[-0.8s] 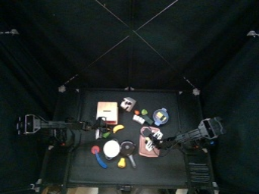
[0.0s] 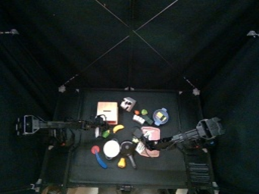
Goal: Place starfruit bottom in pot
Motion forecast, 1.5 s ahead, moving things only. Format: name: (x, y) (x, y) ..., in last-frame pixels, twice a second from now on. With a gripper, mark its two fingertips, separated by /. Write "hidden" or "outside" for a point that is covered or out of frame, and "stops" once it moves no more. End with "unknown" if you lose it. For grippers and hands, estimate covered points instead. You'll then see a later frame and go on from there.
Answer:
pale green starfruit piece: (136, 140) (125, 146) (116, 150) (115, 150)
right gripper: (134, 143)/(137, 138) (124, 149)/(126, 143) (115, 153)/(117, 147) (114, 153)/(116, 147)

